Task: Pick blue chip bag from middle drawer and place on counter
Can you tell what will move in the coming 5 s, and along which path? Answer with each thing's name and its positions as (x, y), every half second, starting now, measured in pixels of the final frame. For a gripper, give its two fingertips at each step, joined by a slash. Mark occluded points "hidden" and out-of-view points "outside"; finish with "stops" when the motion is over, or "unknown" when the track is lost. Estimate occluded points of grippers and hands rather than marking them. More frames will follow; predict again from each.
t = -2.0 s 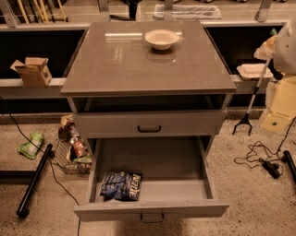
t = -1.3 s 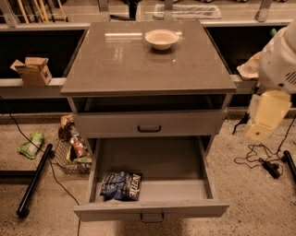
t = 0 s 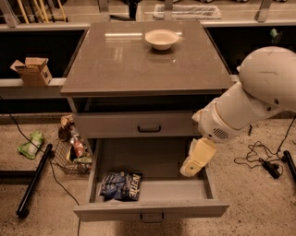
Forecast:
robot gripper: (185, 174)/(194, 118) (172, 191)/(180, 139) (163, 199)/(171, 152) (156, 200)/(161, 154) (149, 200)/(152, 156) (141, 199)/(145, 157) (134, 196)/(140, 155) (132, 196)/(137, 155) (126, 195)/(129, 155) (123, 194)/(126, 156) (121, 196)/(124, 159)

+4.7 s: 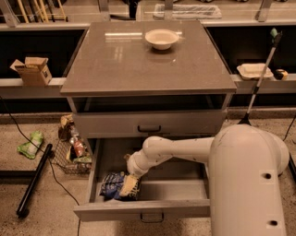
blue chip bag: (121, 186) (121, 186) (120, 186) (120, 186) (121, 183) (129, 174) (133, 170) (138, 165) (142, 160) (146, 153) (153, 134)
robot gripper: (122, 195)/(125, 157) (121, 197)/(124, 160) (120, 194)/(123, 166) (119, 190)/(122, 172) (120, 182)/(123, 174) (129, 173)/(131, 165) (134, 169)/(136, 161) (138, 165)/(140, 157) (143, 160)/(145, 151) (147, 153)/(149, 144) (154, 135)/(156, 125)

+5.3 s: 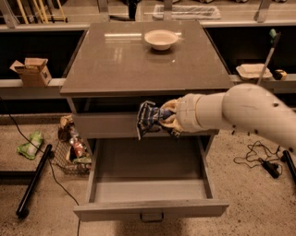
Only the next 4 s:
blue chip bag: (158, 119) (160, 110) (162, 104) (155, 83) (149, 63) (144, 49) (143, 51) (146, 57) (145, 57)
robot gripper: (160, 121)/(161, 111) (163, 112)/(164, 100) (165, 106)/(166, 93) (158, 85)/(159, 72) (150, 63)/(152, 52) (145, 49)/(147, 38) (144, 51)/(146, 39) (145, 61)/(147, 31) (152, 67)/(156, 15)

